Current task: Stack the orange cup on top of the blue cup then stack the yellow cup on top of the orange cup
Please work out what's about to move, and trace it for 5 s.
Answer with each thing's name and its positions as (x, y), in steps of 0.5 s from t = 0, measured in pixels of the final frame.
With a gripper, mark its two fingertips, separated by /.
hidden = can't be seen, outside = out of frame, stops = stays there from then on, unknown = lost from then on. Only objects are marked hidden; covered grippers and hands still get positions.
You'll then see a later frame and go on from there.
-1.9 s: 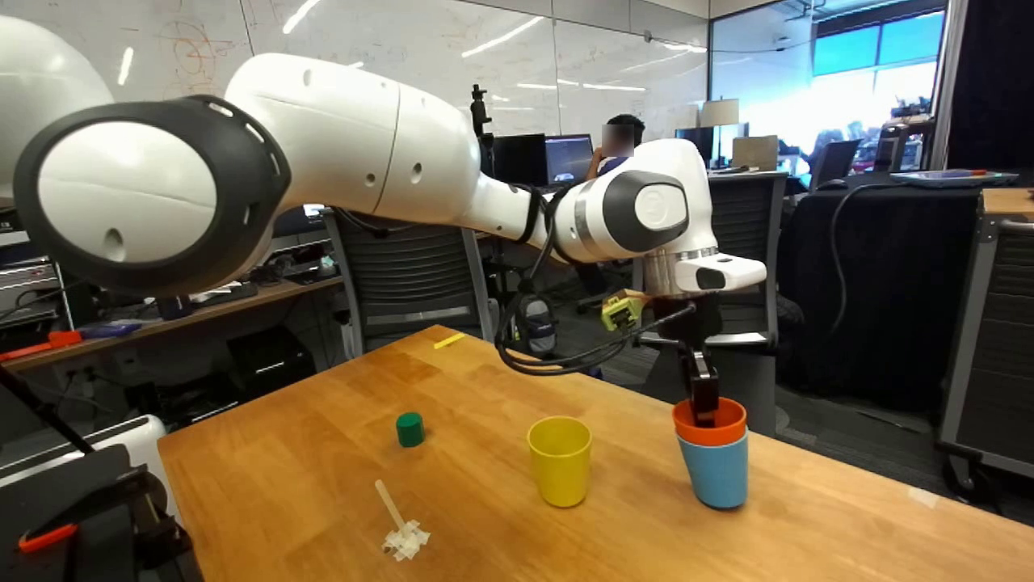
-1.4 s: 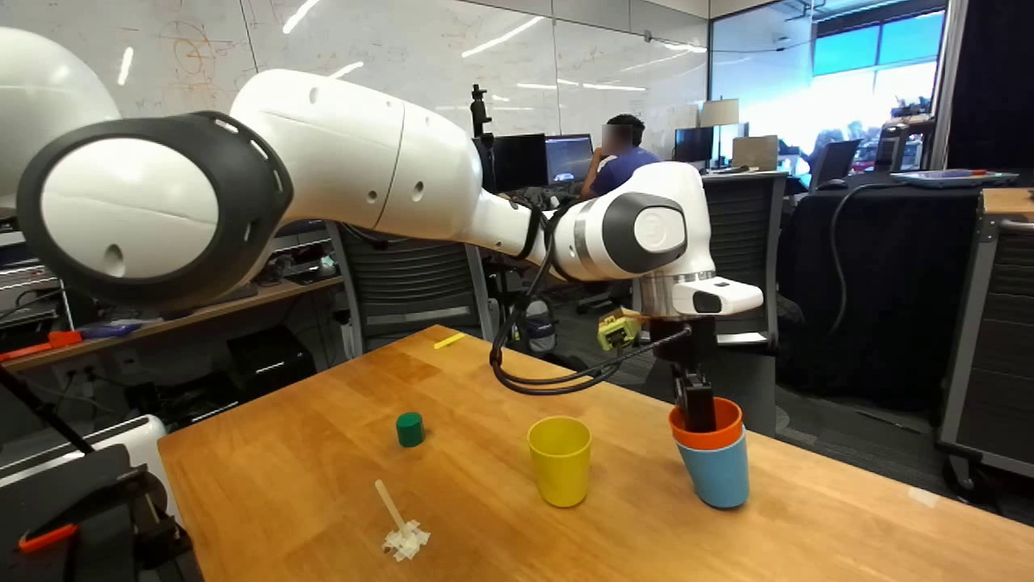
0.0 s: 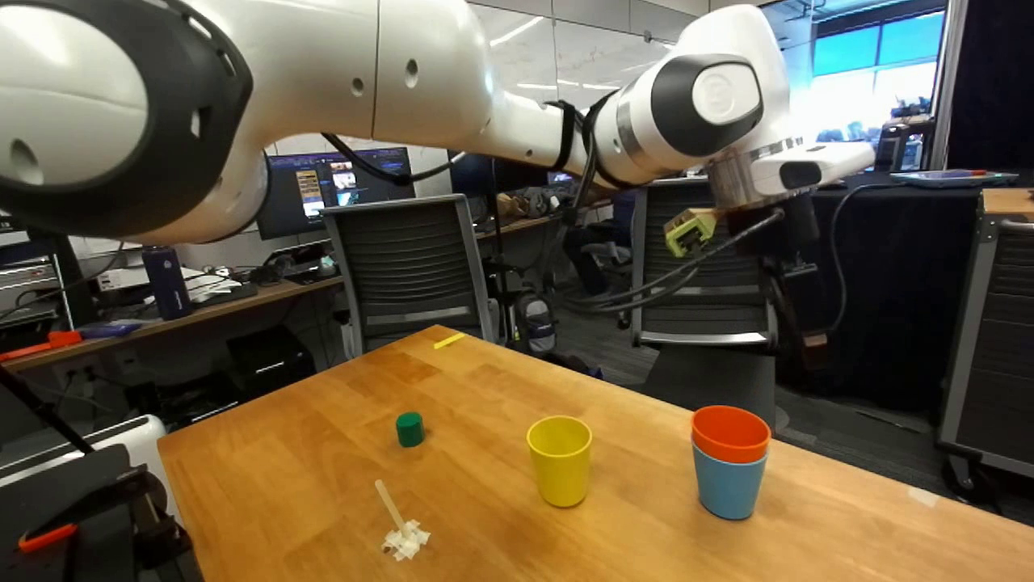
gripper: (823, 368)/(796, 338) (917, 284)/(869, 260) (894, 279)/(851, 256) (897, 297)/(853, 272) (820, 242)/(784, 227) (782, 216)/(742, 210) (789, 195)/(741, 193) (788, 214)/(738, 214) (775, 250)/(713, 258) (737, 268)/(675, 285) (717, 272)/(656, 293)

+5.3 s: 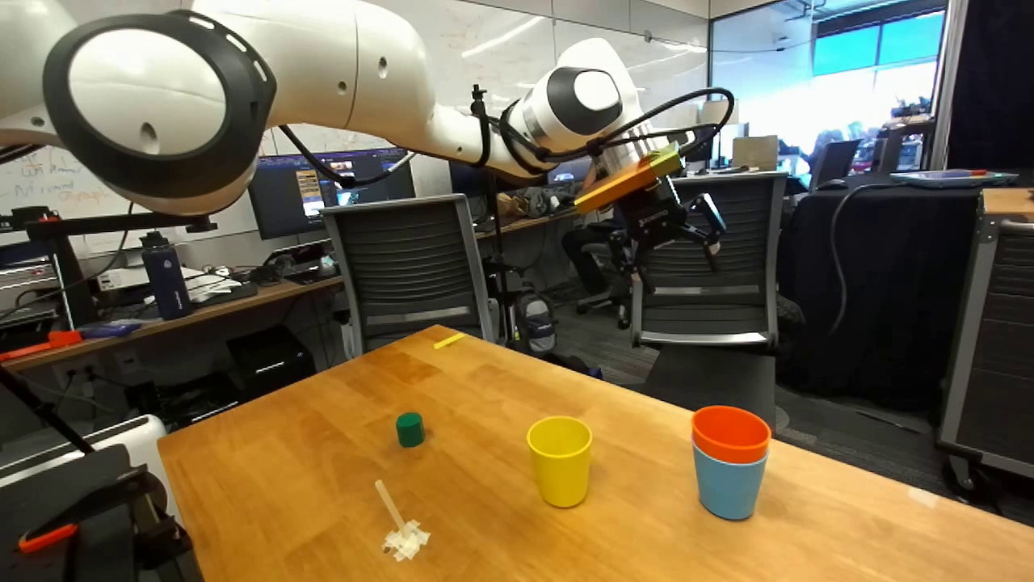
gripper: (717, 272)/(657, 292) (708, 295)/(648, 313) (653, 328)/(600, 343) (625, 321)/(576, 337) (634, 328)/(582, 345) (635, 332)/(582, 350) (634, 333)/(581, 350) (585, 353)/(539, 371) (575, 355)/(532, 376) (578, 325)/(537, 348) (579, 313)/(541, 337)

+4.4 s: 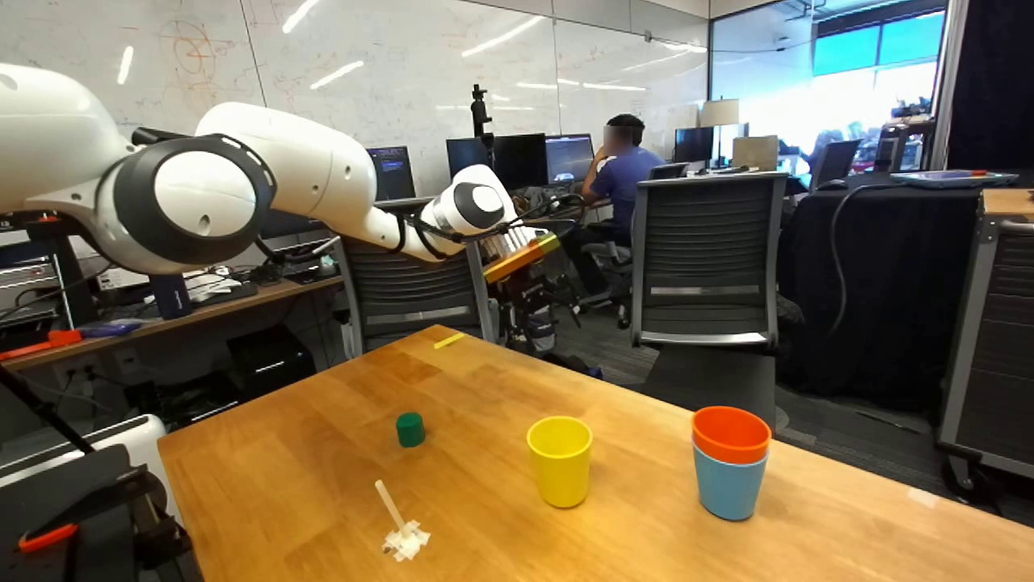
gripper: (579, 326)/(538, 348) (578, 317)/(540, 341) (579, 310)/(542, 335) (579, 311)/(542, 335) (575, 301)/(539, 326) (557, 287)/(524, 312) (550, 286)/(517, 310) (556, 305)/(522, 329) (545, 316)/(511, 339) (513, 344)/(482, 370) (508, 335)/(479, 362)

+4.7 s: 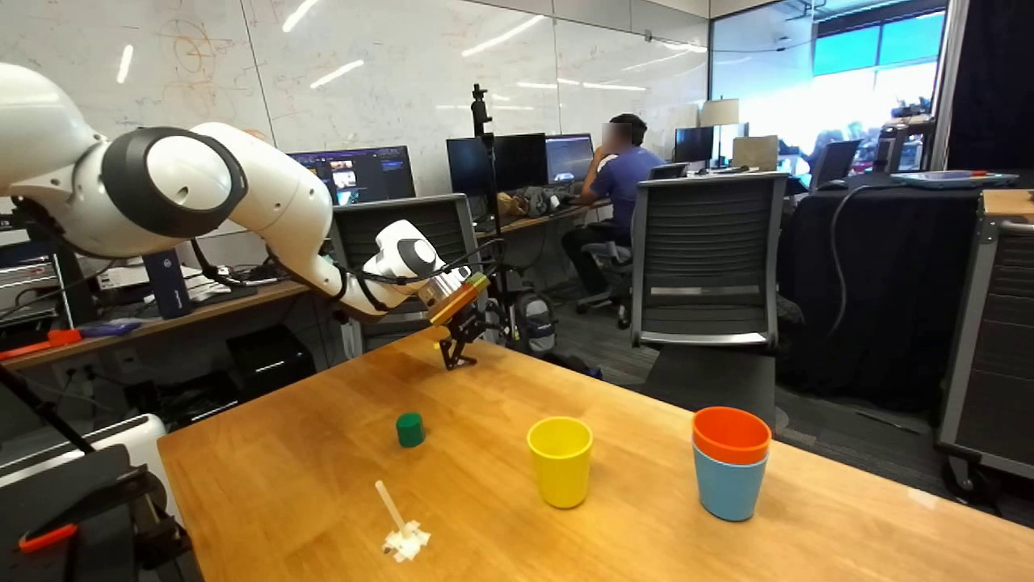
gripper: (510, 342)/(480, 369) (505, 313)/(477, 341) (497, 271)/(472, 302) (495, 260)/(467, 293) (493, 331)/(452, 364) (517, 363)/(466, 397) (505, 367)/(453, 397) (514, 400)/(460, 424) (547, 417)/(489, 440) (551, 429)/(497, 449) (535, 448)/(514, 455)

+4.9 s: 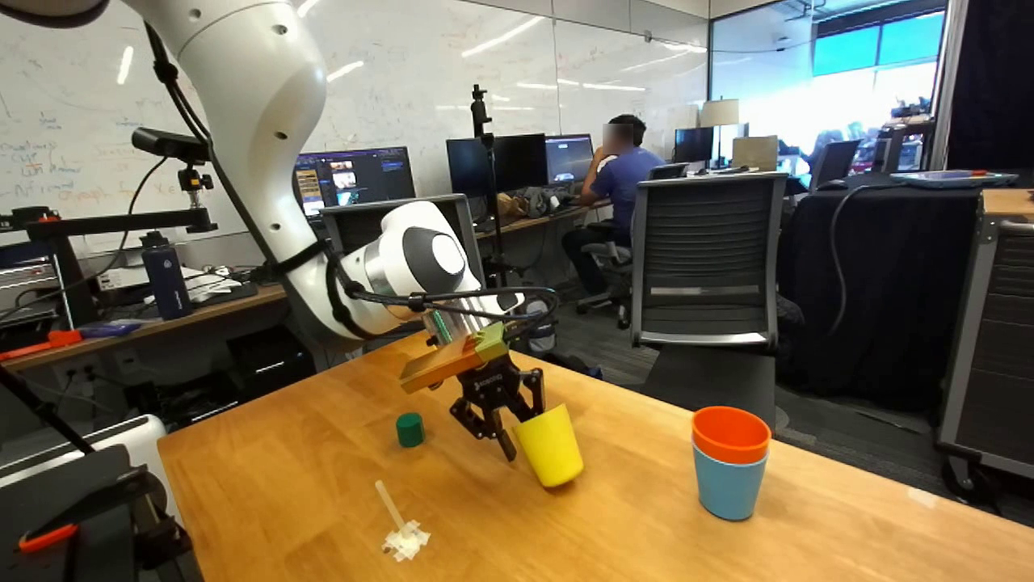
yellow cup: (549, 446) (551, 436) (533, 401) (539, 371) (563, 346) (597, 333) (655, 339) (695, 345) (701, 366) (721, 369) (732, 364)
gripper: (538, 446)/(512, 455) (534, 443)/(528, 445) (520, 414)/(516, 416) (495, 365)/(492, 367) (521, 336)/(518, 339) (573, 340)/(569, 342) (635, 342)/(631, 344) (663, 352)/(659, 354) (662, 377)/(658, 378) (698, 372)/(694, 374) (704, 367)/(700, 369)

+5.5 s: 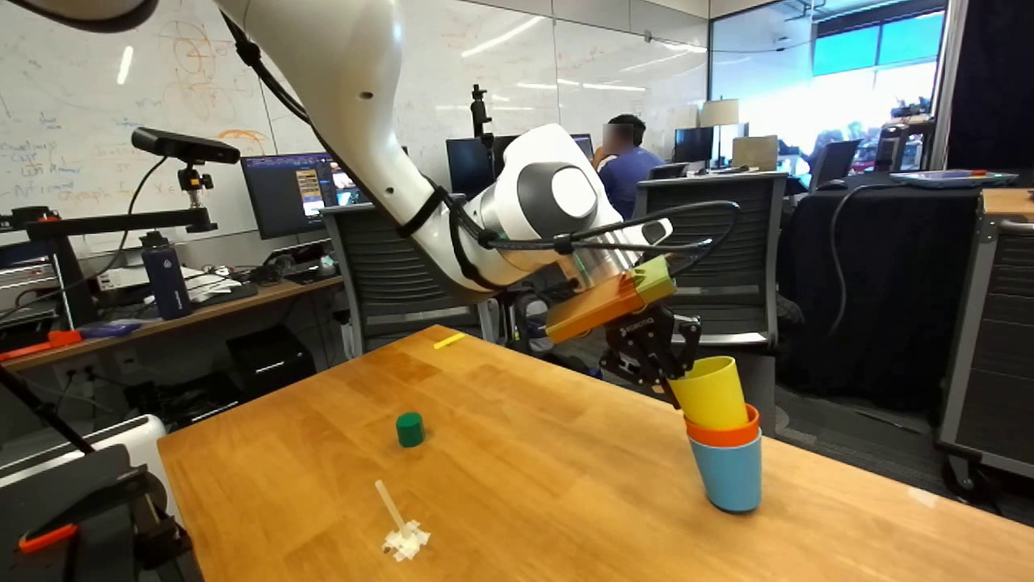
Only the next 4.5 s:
orange cup: (727, 446) (718, 446) (717, 443) (716, 440) (724, 440) (727, 438) (744, 451) (772, 479) (787, 484) (790, 483)
blue cup: (729, 469) (729, 469) (729, 465) (729, 461) (733, 462) (734, 460) (749, 473) (775, 503) (785, 508) (787, 508)
yellow cup: (711, 399) (702, 419) (702, 420) (703, 420) (715, 419) (722, 418) (740, 427) (770, 456) (788, 461) (792, 461)
gripper: (685, 403)/(681, 404) (685, 422)/(672, 425) (699, 418)/(646, 429) (694, 415)/(658, 423) (682, 412)/(676, 413) (688, 407)/(684, 408) (700, 407)/(696, 408) (728, 436)/(720, 436) (748, 430)/(688, 431) (749, 407)/(665, 412)

